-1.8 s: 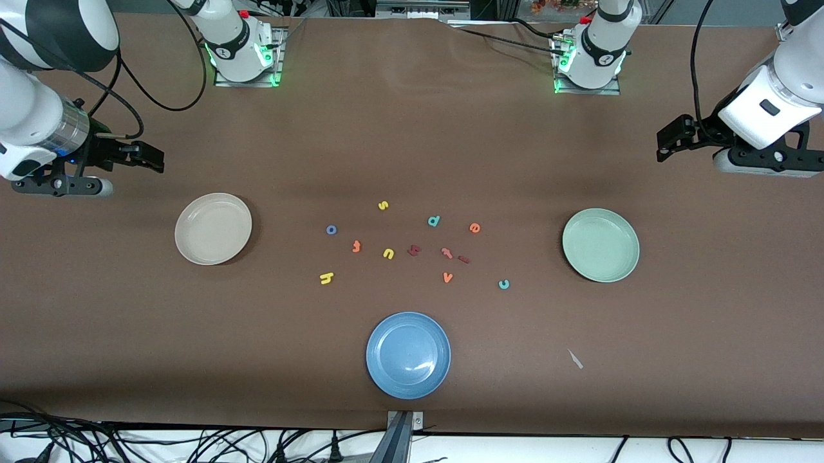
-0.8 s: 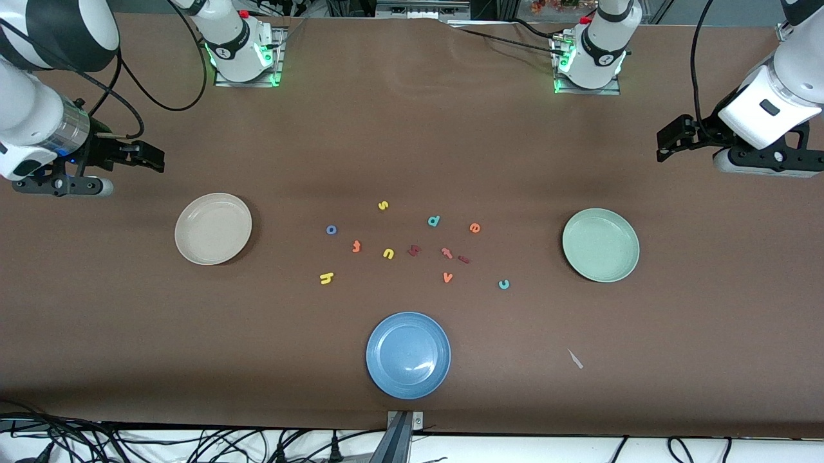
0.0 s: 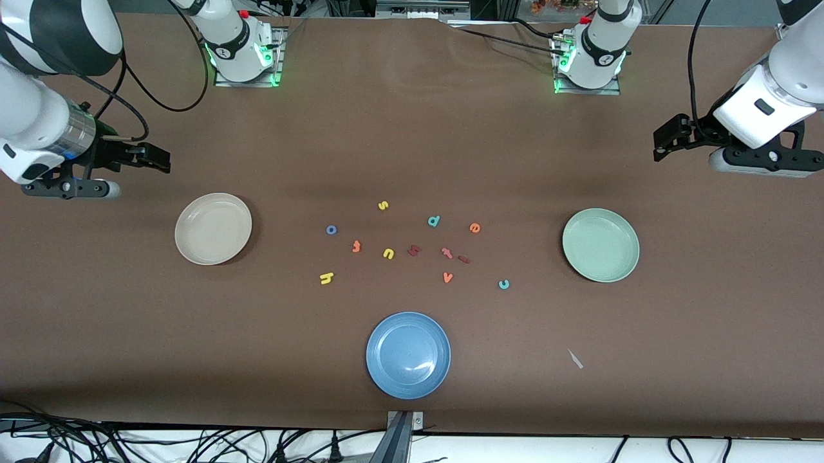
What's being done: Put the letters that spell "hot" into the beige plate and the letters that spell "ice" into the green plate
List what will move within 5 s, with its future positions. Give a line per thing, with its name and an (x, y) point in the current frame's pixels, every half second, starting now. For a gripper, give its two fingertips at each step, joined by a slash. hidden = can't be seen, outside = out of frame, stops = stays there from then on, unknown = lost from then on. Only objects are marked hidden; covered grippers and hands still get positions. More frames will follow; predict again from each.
robot's left gripper: (655, 157)/(706, 161) (644, 159)/(695, 164) (643, 157)/(694, 162) (641, 155)/(691, 161) (599, 160)/(646, 170) (548, 183)/(590, 196) (505, 211)/(543, 223) (475, 222)/(509, 232) (459, 225)/(489, 234) (462, 225)/(484, 232) (464, 224)/(479, 229)
robot's right gripper: (122, 168)/(167, 169) (173, 191)/(216, 193) (244, 219)/(282, 224) (292, 232)/(326, 240) (308, 235)/(341, 242) (316, 233)/(347, 239) (317, 227)/(343, 232) (314, 226)/(338, 230) (316, 227)/(339, 231) stops

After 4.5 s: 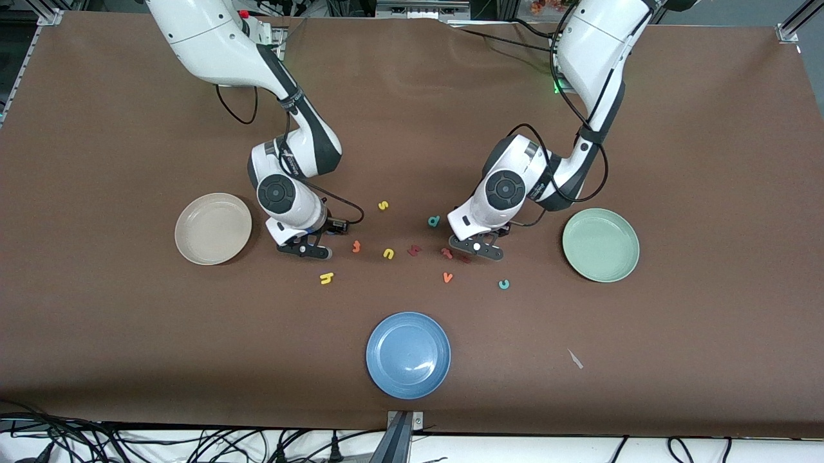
robot's left gripper: (462, 225)/(484, 232) (464, 224)/(479, 229) (466, 225)/(479, 229) (471, 228)/(479, 230) (504, 230)/(513, 233) (567, 244)/(576, 248) (586, 249)/(596, 253) (587, 252)/(598, 258) (556, 240)/(587, 257) (531, 236)/(565, 248) (498, 241)/(531, 255)
robot's right gripper: (319, 228)/(341, 231) (322, 229)/(339, 231) (325, 229)/(336, 231) (326, 230)/(335, 231) (324, 231)/(333, 232) (255, 239)/(266, 240) (215, 234)/(225, 234) (197, 222)/(222, 222) (221, 226)/(250, 241) (286, 250)/(302, 278) (312, 258)/(324, 289)

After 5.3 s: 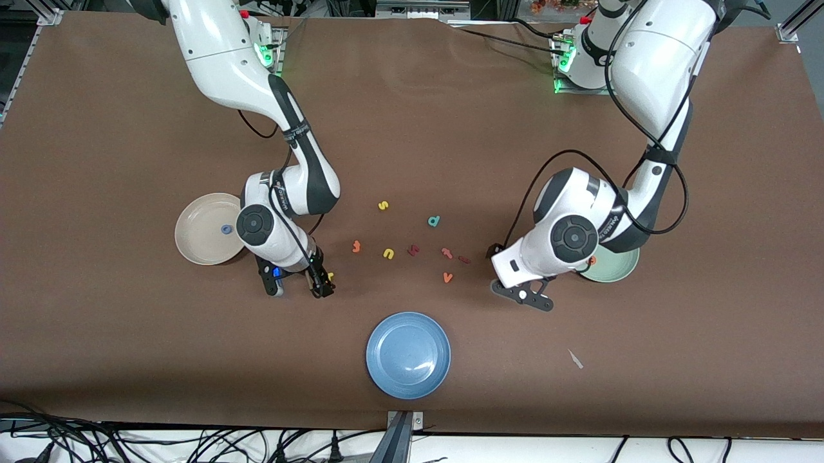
yellow letter h: (326, 278) (326, 278) (326, 278) (326, 278) hidden hidden (220, 216) hidden (221, 219) stops
robot's left gripper: (495, 261)/(528, 273) (492, 275)/(523, 281) (493, 278)/(518, 281) (492, 283)/(515, 283) (498, 284)/(509, 284) (500, 282)/(509, 282) (520, 271)/(530, 272) (549, 245)/(558, 248) (582, 234)/(591, 237) (597, 238)/(606, 242) (580, 231)/(610, 245)
robot's right gripper: (320, 257)/(331, 287) (320, 259)/(330, 287) (325, 271)/(329, 282) (326, 273)/(329, 281) (300, 253)/(307, 259) (252, 223)/(260, 226) (224, 213)/(233, 214) (219, 215)/(244, 220) (282, 220)/(313, 229) (317, 227)/(349, 234) (334, 240)/(366, 245)

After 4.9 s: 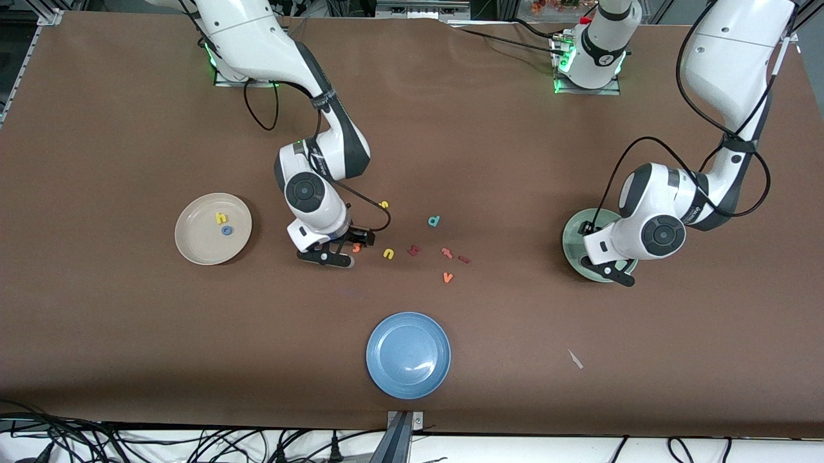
orange letter t: (357, 246) (357, 246) (357, 246) hidden hidden hidden hidden hidden (223, 253) stops
robot's left gripper: (585, 234)/(610, 245) (562, 229)/(597, 242) (556, 237)/(591, 250) (547, 243)/(585, 249) (505, 245)/(540, 234) (465, 259)/(491, 237) (460, 271)/(476, 251) (458, 264)/(466, 254) (458, 263)/(466, 253) (461, 257)/(463, 255) (470, 255)/(472, 253)
robot's right gripper: (332, 238)/(364, 243) (338, 243)/(368, 247) (350, 246)/(358, 246) (346, 240)/(352, 241) (274, 244)/(281, 245) (221, 231)/(228, 231) (203, 224)/(221, 224) (179, 223)/(215, 226) (169, 226)/(206, 228) (176, 225)/(213, 230) (171, 213)/(210, 220)

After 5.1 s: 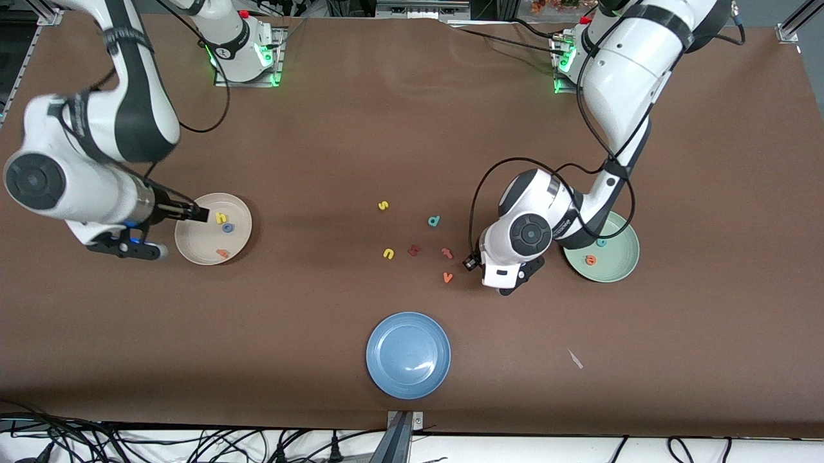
robot's left gripper: (475, 253)/(477, 252) (517, 249)/(520, 248) (565, 236)/(567, 236) (595, 234)/(597, 235) (580, 230)/(587, 232) (575, 232)/(609, 239) (592, 215)/(638, 225) (643, 174)/(697, 184) (657, 172)/(707, 181) (656, 158)/(706, 166) (647, 171)/(694, 178)
robot's right gripper: (162, 209)/(203, 216) (97, 164)/(146, 167) (78, 148)/(127, 151) (89, 150)/(136, 152) (87, 157)/(134, 160) stops

